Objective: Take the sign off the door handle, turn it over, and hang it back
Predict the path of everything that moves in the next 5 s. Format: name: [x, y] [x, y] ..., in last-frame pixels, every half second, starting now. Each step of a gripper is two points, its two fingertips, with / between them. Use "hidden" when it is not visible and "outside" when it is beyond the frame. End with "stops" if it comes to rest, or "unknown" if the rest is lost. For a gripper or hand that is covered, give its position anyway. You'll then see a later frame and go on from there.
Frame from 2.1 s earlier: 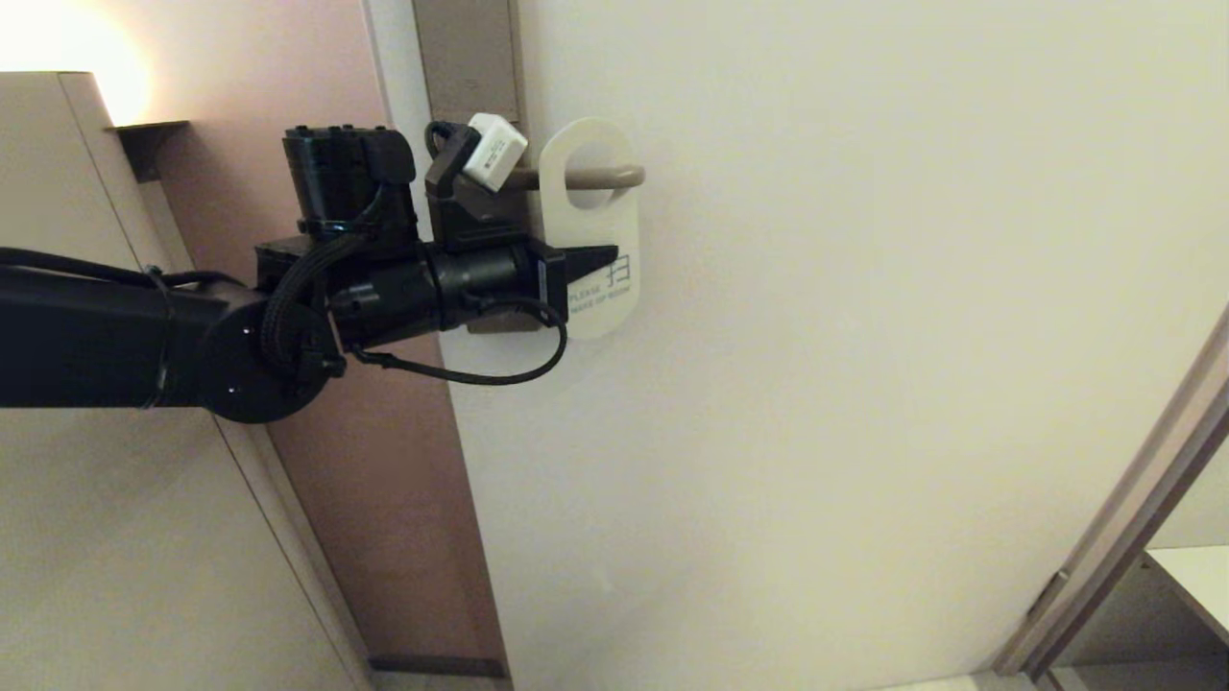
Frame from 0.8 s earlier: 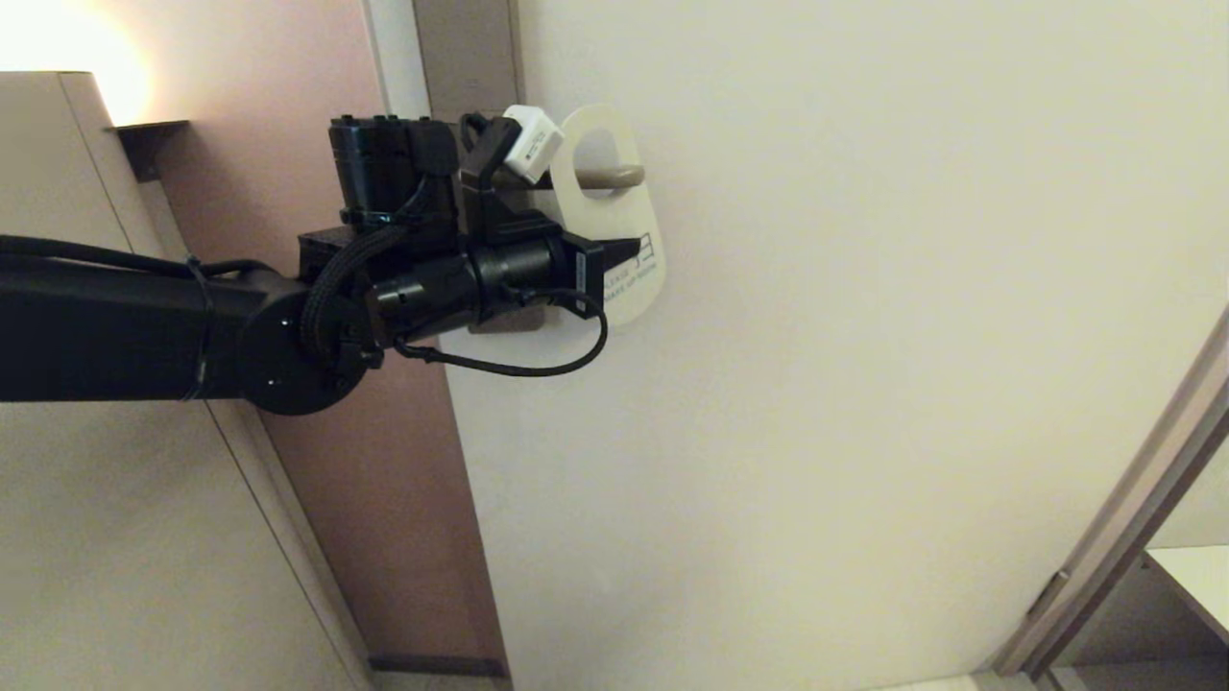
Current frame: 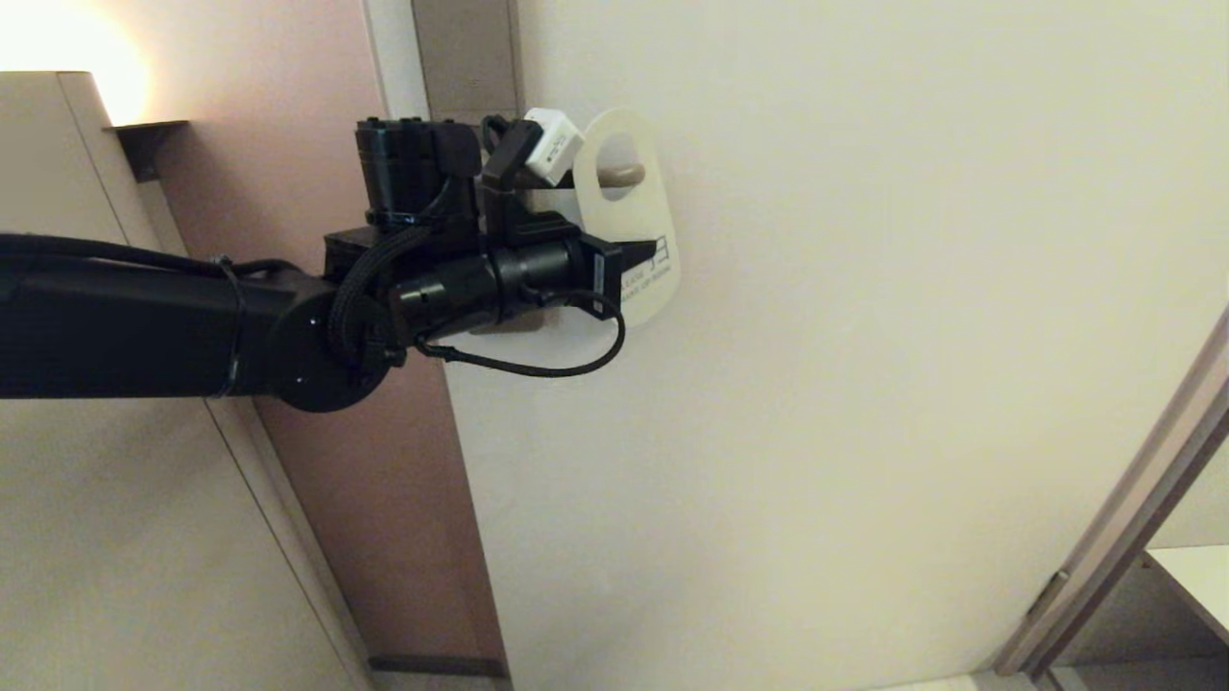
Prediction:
white door hanger sign: [626, 217] [643, 209] [640, 203] [620, 193] [591, 183] [606, 188] [673, 216] [727, 265] [767, 328] [780, 352] [782, 346]
robot's left gripper: [650, 259]/[653, 260] [663, 260]/[665, 261] [671, 260]/[673, 261] [643, 259]/[646, 260] [631, 263]/[634, 265] [669, 282]/[671, 284] [732, 295]/[734, 297] [784, 371]/[786, 373] [815, 419]/[817, 421] stops

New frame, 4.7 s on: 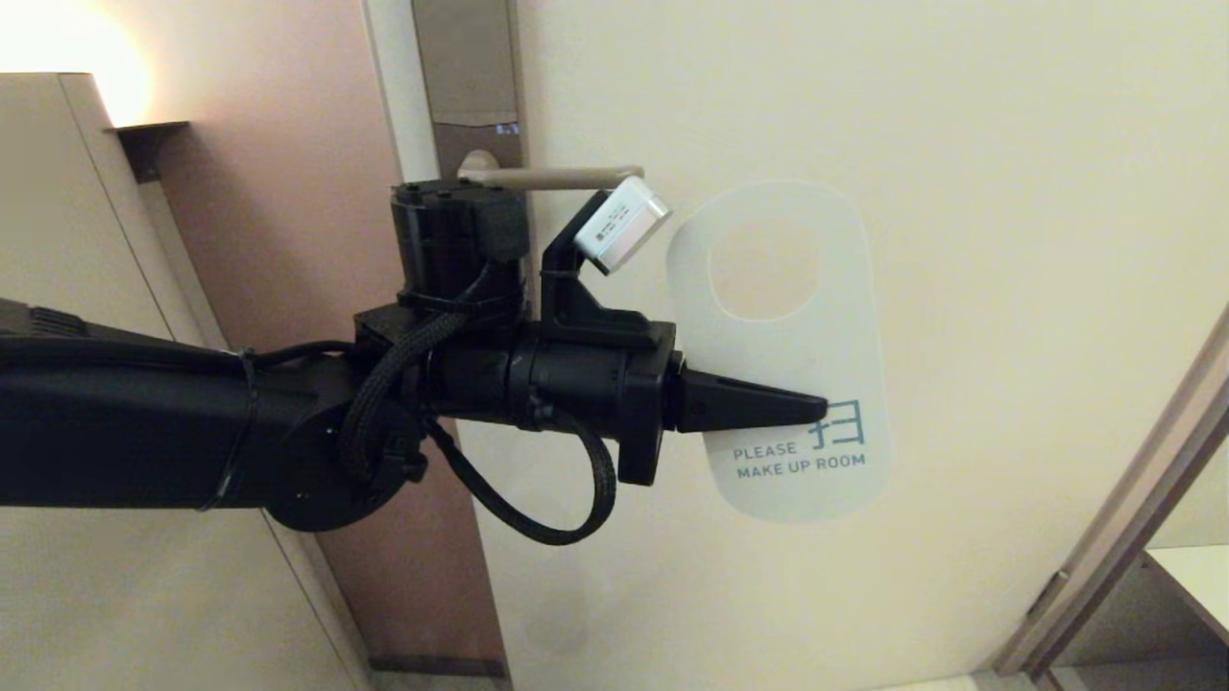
white door hanger sign: [778, 351] [784, 344] [791, 336] [823, 335] [862, 348] [869, 354] [948, 342] [1016, 353] [1051, 382] [1065, 385] [1064, 390]
robot's left gripper: [812, 423]/[814, 425] [818, 419]/[819, 421] [818, 404]/[820, 406] [847, 390]/[848, 392] [889, 415]/[890, 417] [890, 420]/[892, 422] [954, 396]/[957, 398] [1049, 435]/[1052, 437] [1066, 453]/[1069, 456] [1084, 443]/[1088, 446] [1077, 446]/[1080, 448]
robot's right gripper: outside outside [1181, 482]/[1182, 481] [1104, 455]/[1104, 453] [1094, 467]/[1104, 428] [1088, 529]/[1086, 440] [1087, 561]/[1064, 443] [1106, 571]/[1075, 450] [1124, 606]/[1087, 470] [1117, 606]/[1075, 471] [1120, 603]/[1071, 465]

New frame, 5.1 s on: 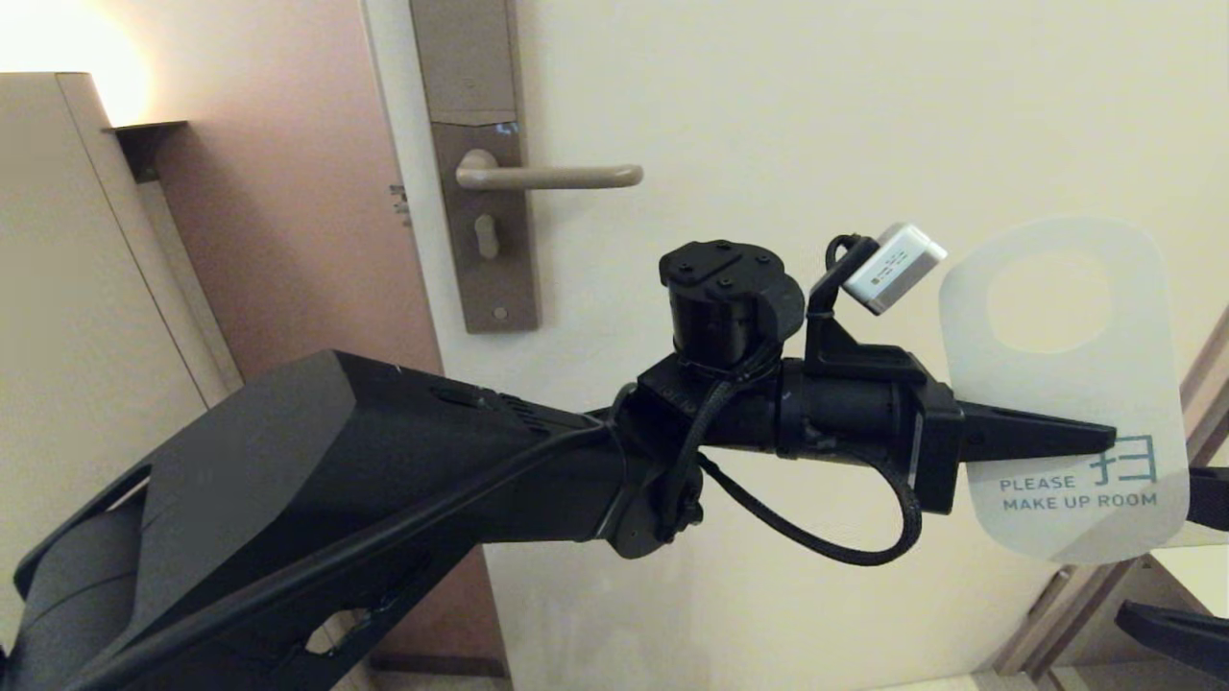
white door hanger sign: [1064, 392] [1077, 401] [1091, 400] [1100, 404] [1098, 417] [1096, 434] [1093, 415] [1090, 417] [1090, 418] [1087, 415] [1105, 405]
robot's left gripper: [1078, 447]/[1081, 449] [1082, 450]/[1086, 453] [1092, 451]/[1096, 454] [1093, 453]/[1097, 456] [1093, 454]/[1096, 457] [1074, 451]/[1103, 476] [1053, 440]/[1133, 506] [1030, 434]/[1127, 515] [997, 409]/[1093, 489] [946, 378]/[1035, 447] [864, 349]/[938, 412]
robot's right gripper: [1120, 602]/[1071, 465] [1123, 599]/[1076, 471] [1106, 543]/[1098, 519] [1103, 536]/[1102, 533] [1105, 539]/[1103, 535] [1108, 548]/[1106, 545] [1106, 550]/[1105, 547] [1102, 558]/[1101, 554] [1103, 556]/[1102, 553] [1101, 553]/[1100, 550] [1107, 526]/[1107, 523]

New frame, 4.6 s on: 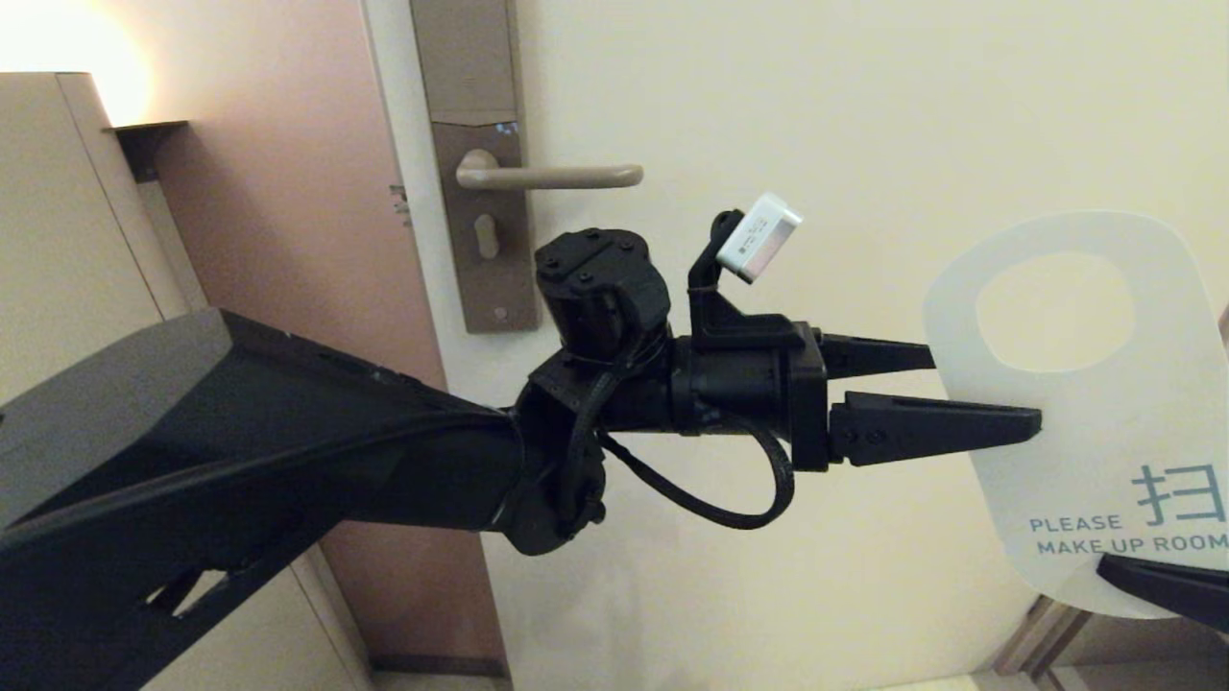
white door hanger sign: [1087, 415] [1110, 402] [1132, 390] [1154, 384] [1159, 414] [1168, 441] [1191, 449] [1204, 446] [1204, 451] stops
robot's left gripper: [932, 371]/[1019, 438] [845, 345]/[915, 410] [735, 336]/[782, 410] [622, 350]/[649, 442] [540, 373]/[548, 452] [447, 428]/[447, 431] [318, 513]/[319, 515] [235, 615]/[236, 617] [167, 663]/[169, 665] outside outside
robot's right gripper: [1101, 552]/[1099, 548] [1111, 519]/[1110, 517] [1126, 484]/[1126, 482] [1126, 489]/[1127, 487] [1133, 520]/[1134, 518] [1142, 548]/[1143, 546] [1162, 557]/[1163, 555] [1175, 559]/[1176, 557] [1177, 563]/[1178, 561] [1185, 566]/[1186, 564] [1182, 572]/[1184, 570]

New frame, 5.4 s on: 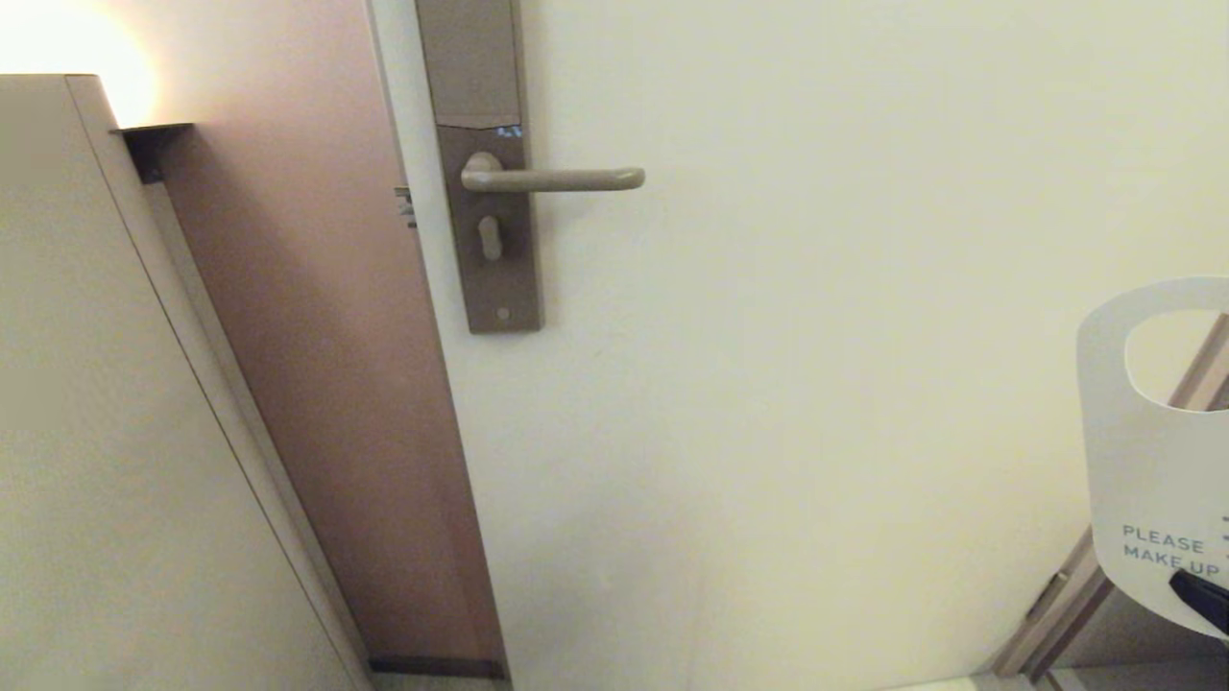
white door hanger sign: [1212, 457] [1221, 457] [1227, 459] [1227, 415] [1200, 336] [1101, 270] [1002, 205] [933, 188] [867, 179] [801, 171] [736, 178]
robot's right gripper: [1182, 572]/[1184, 570] [1186, 568]/[1188, 566] [1194, 570]/[1196, 567] [1212, 532]/[1214, 530] [1169, 455]/[1170, 453] [1110, 374]/[1110, 373] [988, 323]/[989, 322] [905, 299]/[906, 297] [865, 256]/[866, 254] [807, 274]/[808, 273] [746, 276]/[748, 275]

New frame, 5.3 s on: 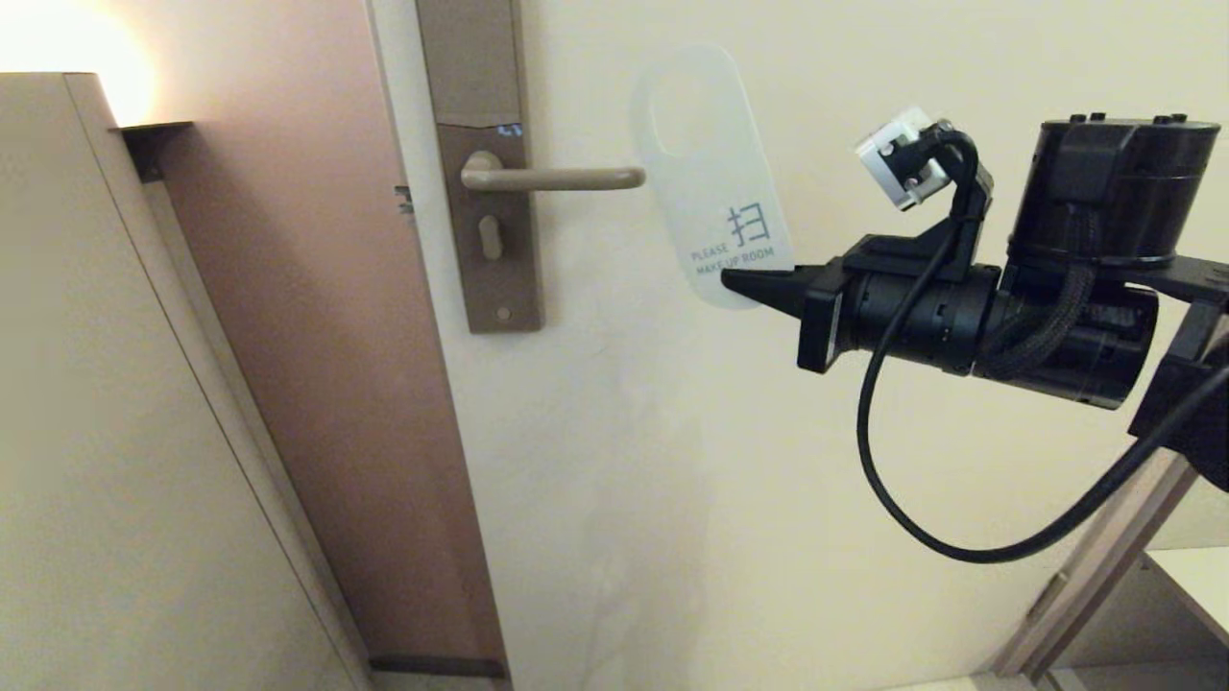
white door hanger sign: [712, 178] [694, 185] [672, 201] [645, 233] [622, 245] [588, 256] [569, 259] [551, 262] stops
robot's right gripper: [726, 270]/[727, 269] [698, 261]/[700, 260] [682, 287]/[684, 286] [660, 318]/[662, 316] [624, 324]/[626, 323] [576, 339]/[578, 336] [556, 373]/[593, 328] [537, 364]/[605, 296] [509, 315]/[595, 255] [533, 322]/[617, 262] [573, 312]/[627, 273]

